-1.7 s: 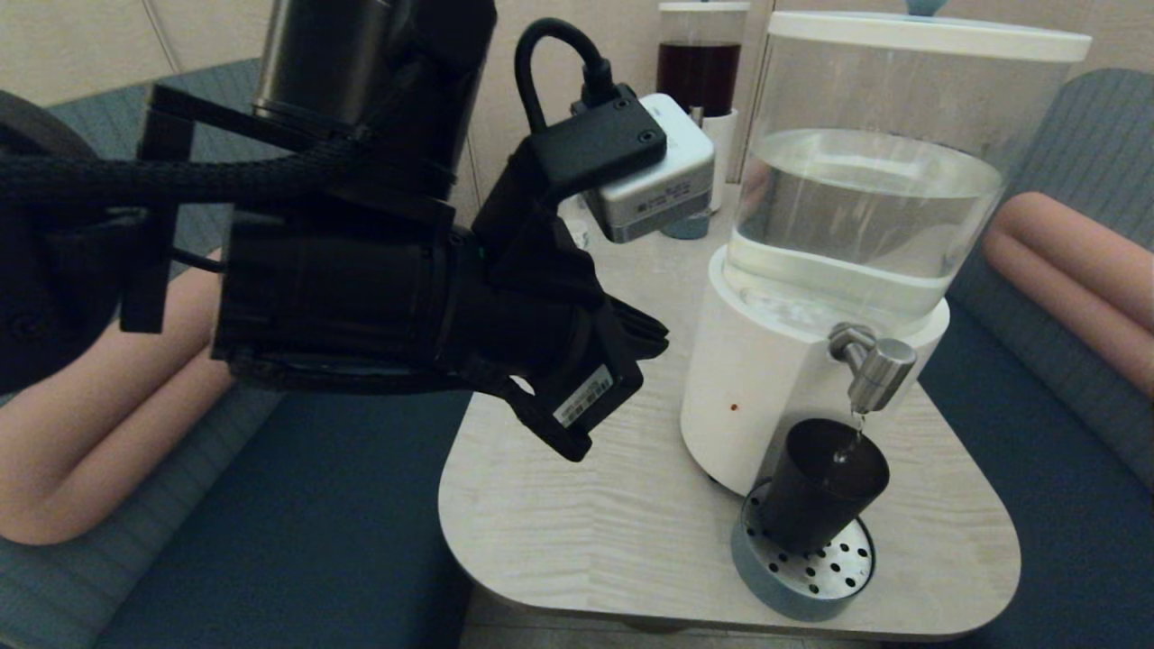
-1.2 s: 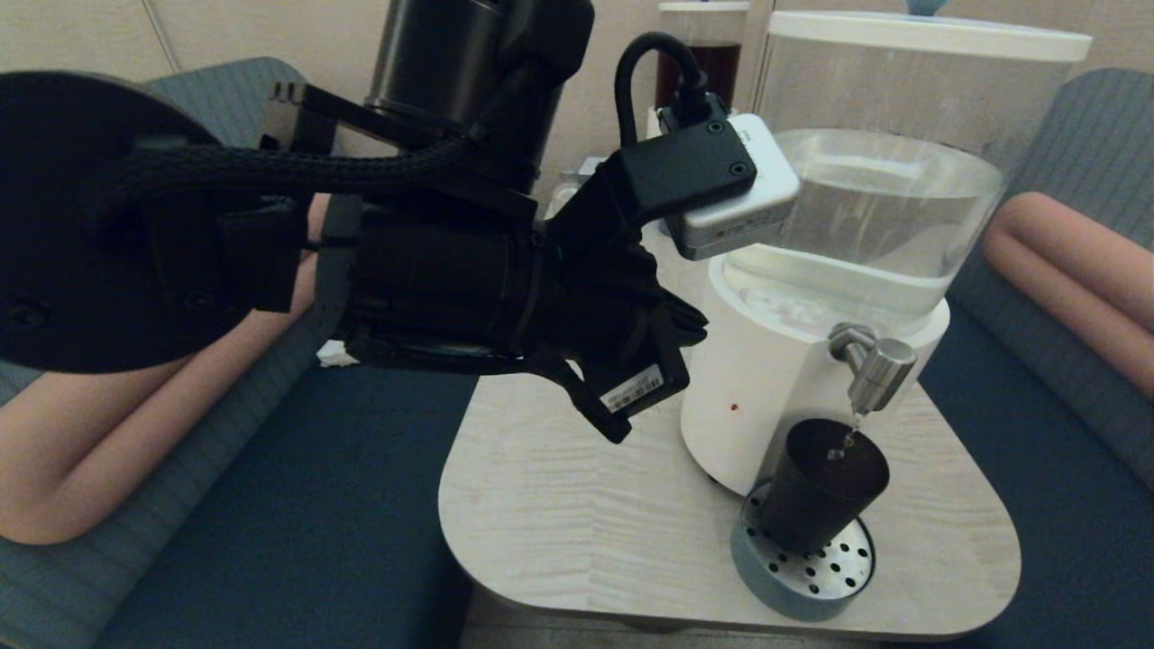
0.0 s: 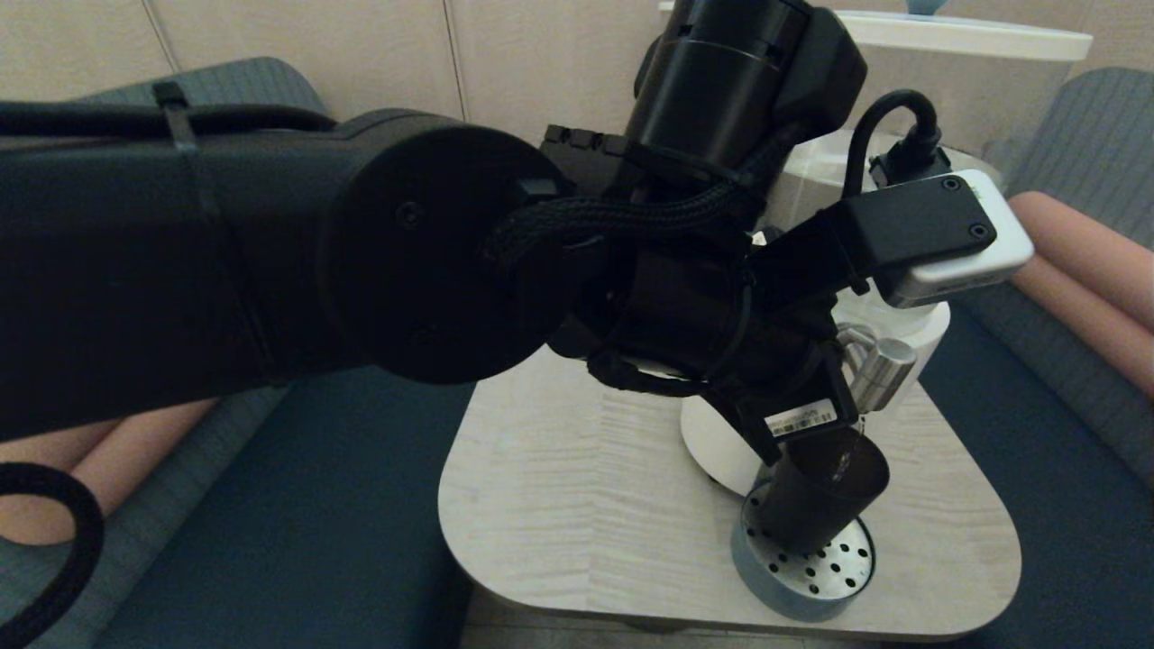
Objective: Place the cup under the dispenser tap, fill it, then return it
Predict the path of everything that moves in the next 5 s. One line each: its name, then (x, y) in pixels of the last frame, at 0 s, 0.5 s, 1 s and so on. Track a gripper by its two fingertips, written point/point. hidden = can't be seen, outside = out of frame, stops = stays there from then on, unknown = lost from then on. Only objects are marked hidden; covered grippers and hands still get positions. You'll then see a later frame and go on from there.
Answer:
metal dispenser tap handle: (878, 370) (878, 370) (878, 370) (878, 370) (879, 370) (885, 370) (909, 370) stops
robot's left gripper: (830, 355)/(831, 358) (825, 364)/(826, 367) (818, 348)/(819, 350) (828, 339)/(829, 342) (837, 339)/(838, 341) (849, 329)/(850, 331) (861, 319)/(862, 321) (842, 342)/(843, 344) (808, 349)/(809, 351) (839, 335)/(841, 337) (859, 353)/(861, 355)

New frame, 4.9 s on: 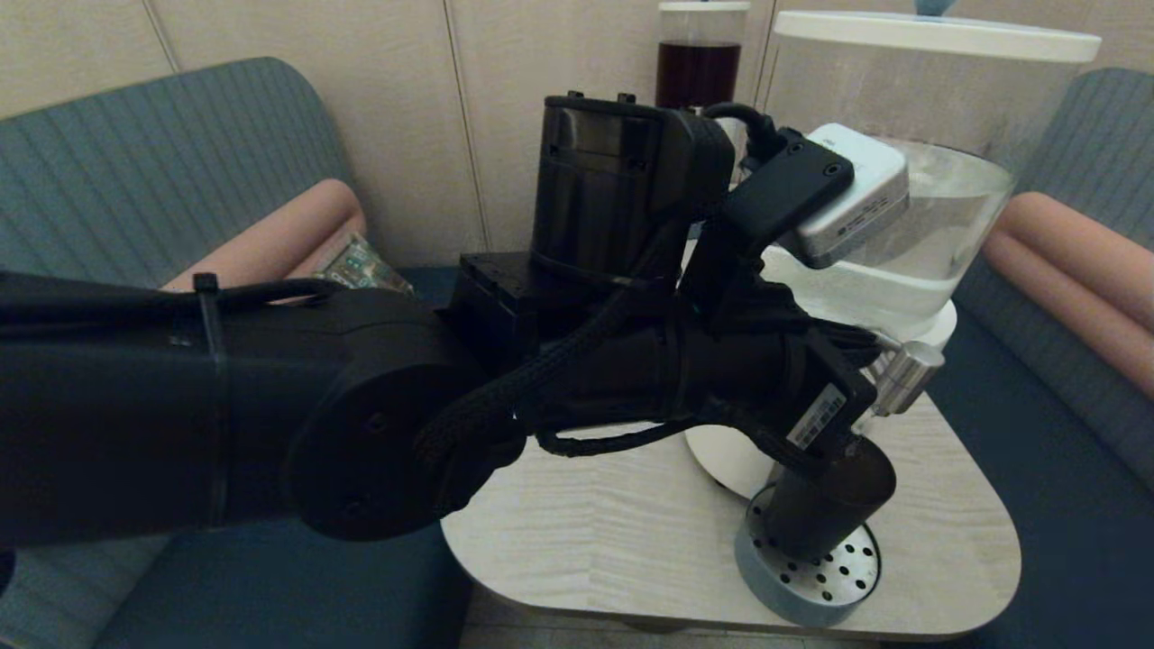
robot's left gripper: (860, 344)/(862, 346) (862, 354)/(864, 356) (870, 350)/(872, 352) (874, 348)/(876, 350) (878, 342)/(880, 344) (870, 345)/(872, 347) (877, 335)/(878, 337) (882, 332)/(884, 334) (876, 331)/(878, 333) (823, 356)/(825, 358) (773, 372)/(775, 374)

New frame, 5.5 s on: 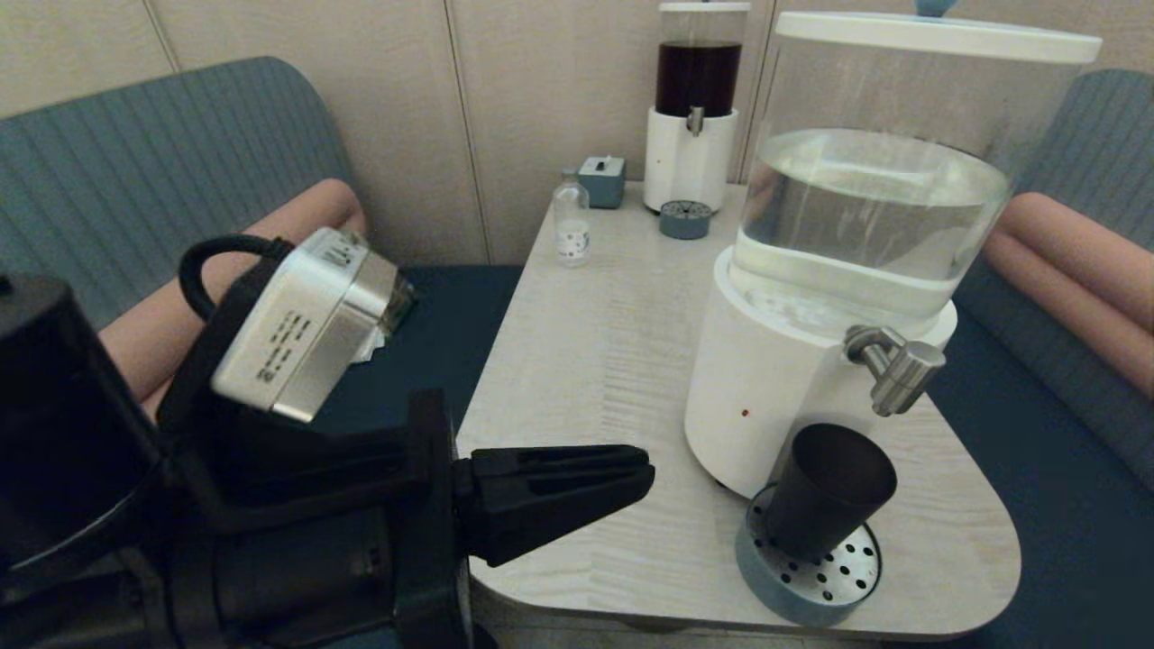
robot's left gripper: (644, 469)/(646, 471) (689, 439)/(691, 441) (708, 463)/(709, 464) (696, 465)/(719, 495) (690, 473)/(744, 546) (712, 477)/(778, 563) (713, 473)/(784, 563) (720, 466)/(792, 555) (727, 463)/(798, 550) (737, 453)/(808, 535) (745, 446)/(816, 525)

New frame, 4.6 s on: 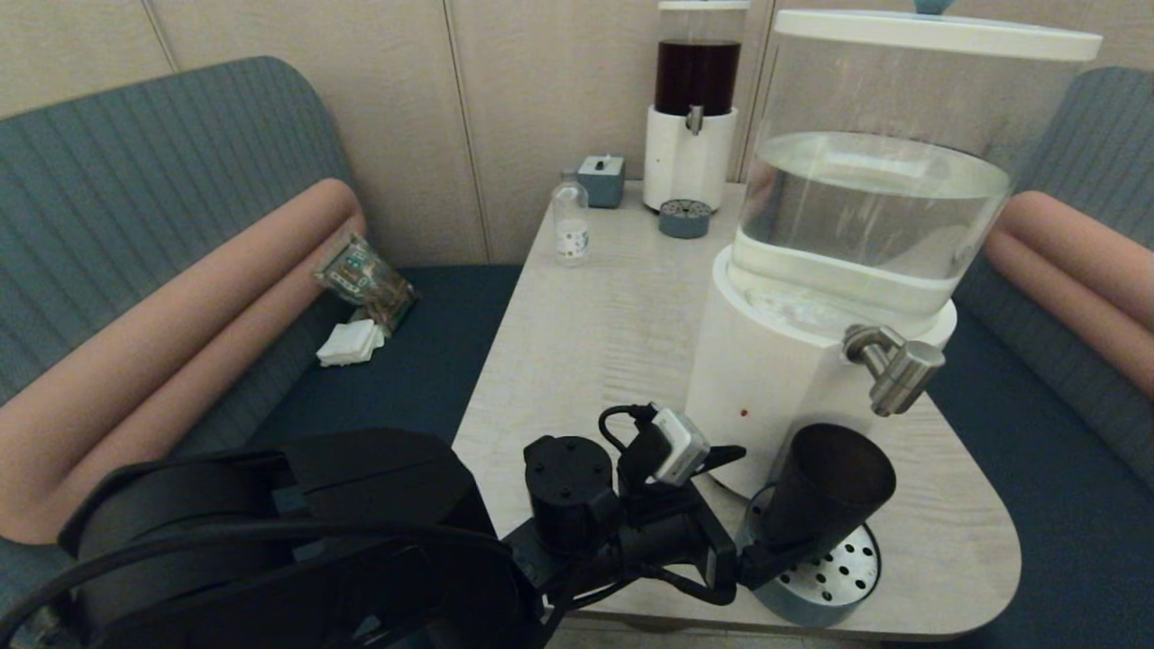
black cup: (829, 490) (829, 488) (828, 486) (825, 483) (811, 471) (799, 463) (791, 465) (778, 460) (731, 441) (633, 363) (571, 318)
robot's left gripper: (739, 452)/(810, 533) (746, 445)/(817, 523) (754, 438)/(825, 514) (754, 428)/(825, 498) (758, 439)/(809, 488) (764, 445)/(806, 486) (758, 453)/(800, 494) (750, 452)/(794, 496) (700, 432)/(744, 475) (602, 357)/(641, 383) (556, 319)/(590, 335)

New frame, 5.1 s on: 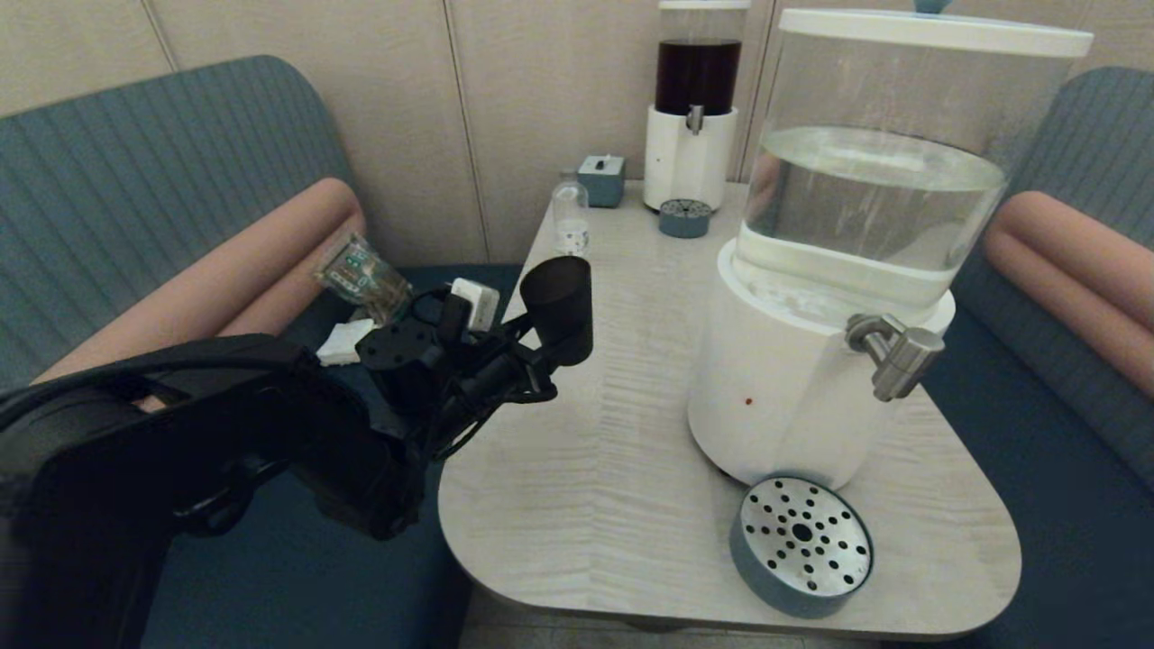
black cup: (559, 310) (539, 334) (538, 342) stops
robot's left gripper: (545, 315)/(579, 329) (523, 335)/(553, 347) (525, 355)/(554, 367) (525, 356)/(554, 369) (525, 356)/(554, 368) (519, 354)/(562, 372) (513, 367)/(562, 388) (505, 394)/(562, 421) (472, 372)/(540, 413) (380, 361)/(432, 402) (215, 377)/(217, 378)

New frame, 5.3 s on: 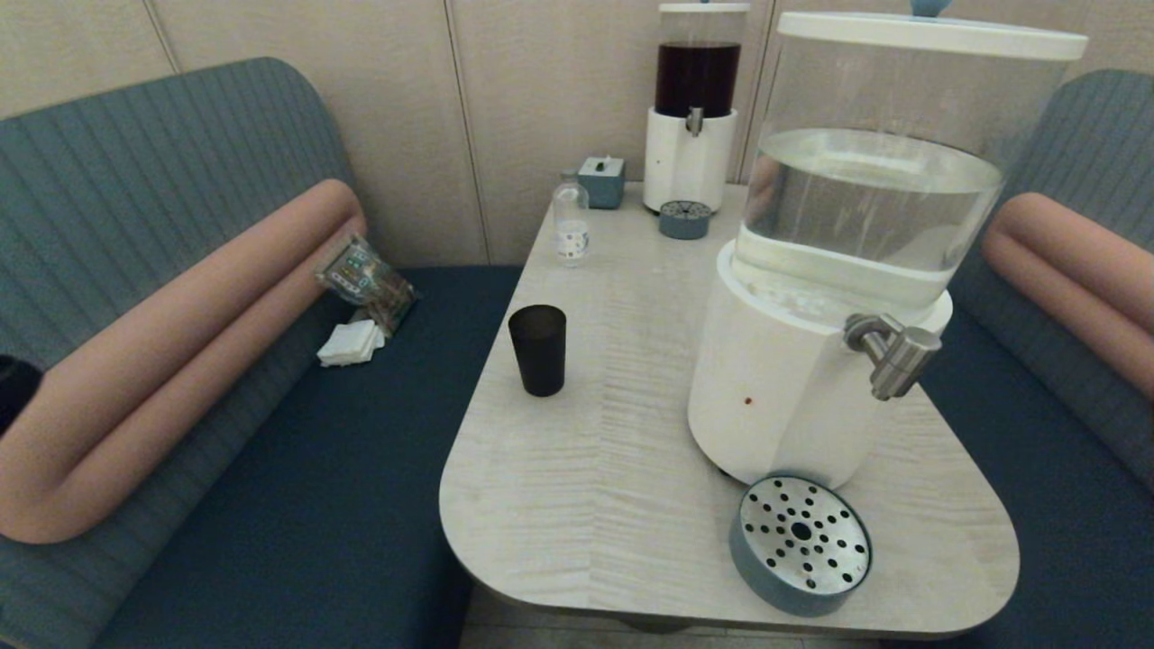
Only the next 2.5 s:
robot's left gripper: (23, 372)/(26, 373) outside outside outside outside outside

